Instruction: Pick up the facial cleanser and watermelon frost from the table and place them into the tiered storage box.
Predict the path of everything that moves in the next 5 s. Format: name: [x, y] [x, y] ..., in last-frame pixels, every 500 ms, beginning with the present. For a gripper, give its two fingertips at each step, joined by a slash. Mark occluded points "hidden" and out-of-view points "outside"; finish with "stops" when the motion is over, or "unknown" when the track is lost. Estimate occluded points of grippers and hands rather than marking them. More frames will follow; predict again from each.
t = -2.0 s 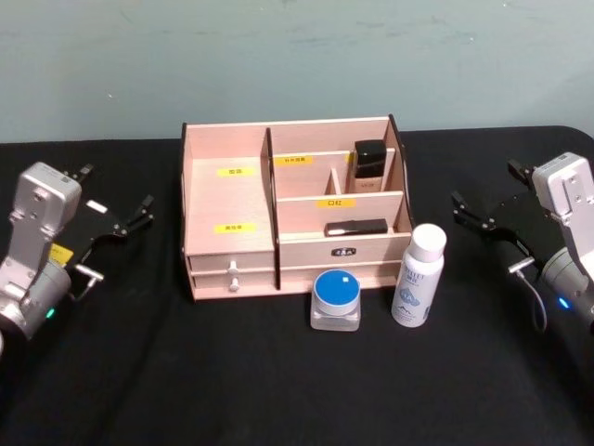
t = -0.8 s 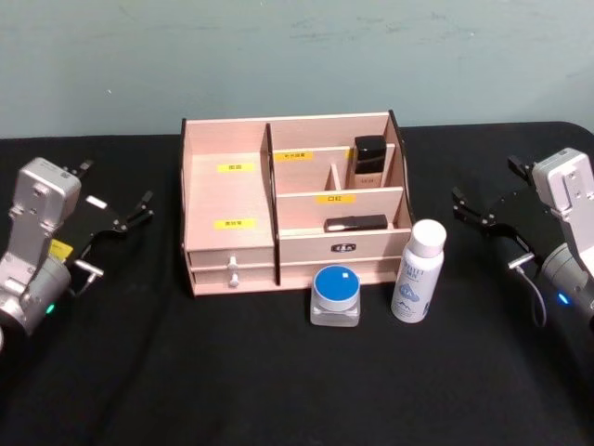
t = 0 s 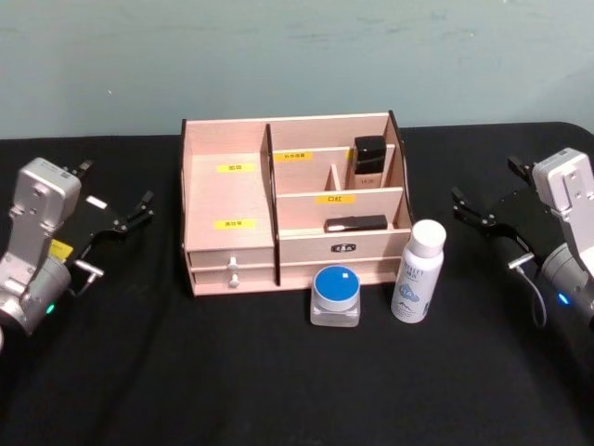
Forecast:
robot's right gripper: [459, 194]/[512, 164] [466, 187]/[521, 155] [470, 193]/[529, 154] [433, 246]/[486, 205] [421, 284]/[468, 248] [409, 282]/[455, 247] [398, 272]/[442, 238] [390, 271]/[433, 237] [393, 267]/[429, 239] [399, 263]/[424, 243] [399, 263]/[424, 243]

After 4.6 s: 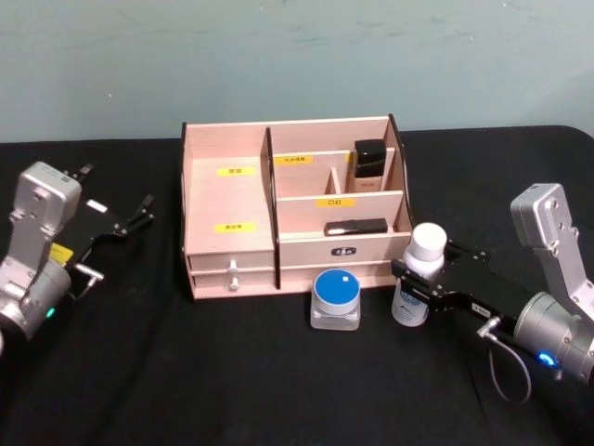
white spray bottle: [418, 273] [416, 269] [405, 251] [377, 215] [344, 173] [331, 149] [320, 131] [316, 139] [312, 148] [308, 155] [304, 158]
robot's right gripper: [399, 263]/[424, 243] [399, 262]/[424, 242] [387, 250]/[412, 228] [354, 210]/[380, 182] [321, 167]/[346, 141] [308, 131]/[333, 108] [299, 120]/[324, 99] [295, 117]/[319, 96] [292, 129]/[316, 109] [288, 146]/[311, 126] [287, 159]/[309, 139]

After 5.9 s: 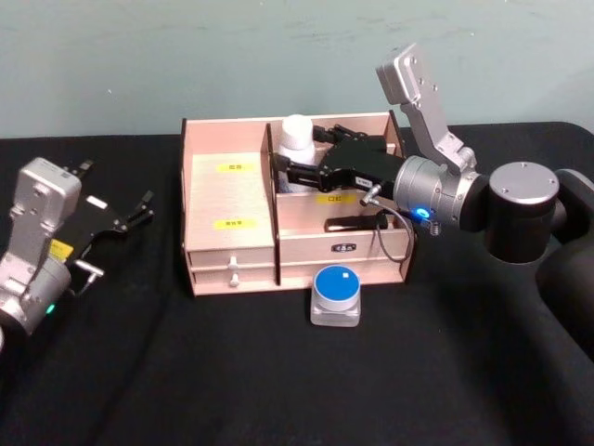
robot's right gripper: [283, 163]/[314, 135] [283, 163]/[320, 129] [310, 163]/[349, 123] [324, 223]/[364, 179] [339, 288]/[381, 248] [339, 316]/[381, 278] [331, 318]/[372, 281] [321, 315]/[362, 278] [320, 314]/[361, 277] [320, 311]/[360, 275] [318, 310]/[359, 273]

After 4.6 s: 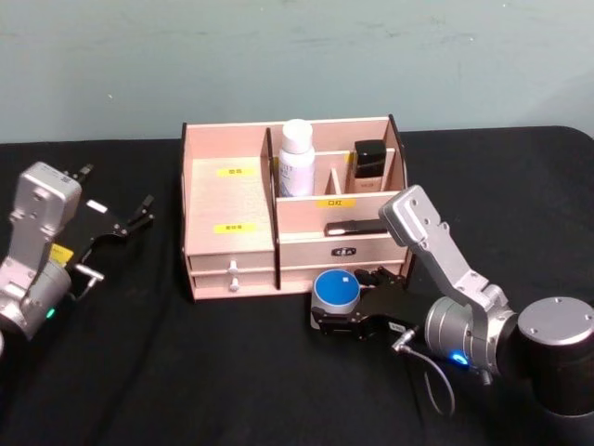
clear jar with blue lid: [335, 297] [335, 297] [334, 297] [334, 297] [334, 297] [334, 297] [331, 295] [322, 288] [307, 275] [279, 252] [251, 226]
robot's right gripper: [319, 311]/[360, 274] [318, 310]/[359, 273] [323, 304]/[352, 278] [323, 305]/[352, 278] [323, 305]/[352, 278] [323, 305]/[352, 278] [322, 304]/[352, 277] [311, 297]/[341, 269] [298, 285]/[328, 254] [264, 259]/[293, 226] [239, 228]/[268, 197]

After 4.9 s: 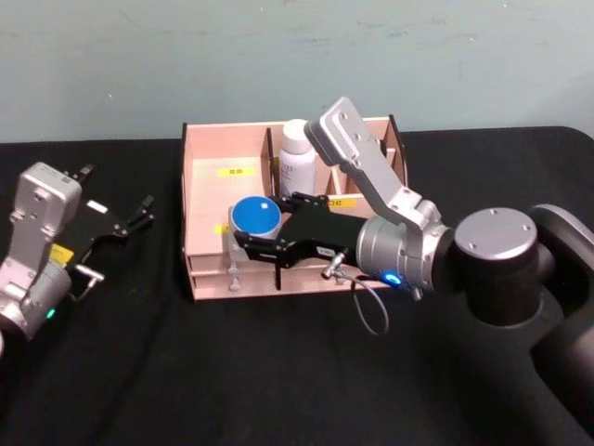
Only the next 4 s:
clear jar with blue lid: [254, 230] [239, 211] [236, 200] stops
robot's right gripper: [243, 233]/[272, 202] [226, 215]/[256, 185] [226, 202]/[255, 173] [224, 204]/[253, 176] [223, 205]/[253, 177] [217, 191]/[259, 153] [256, 165]/[304, 122] [389, 131]/[450, 98] [449, 153]/[511, 131]

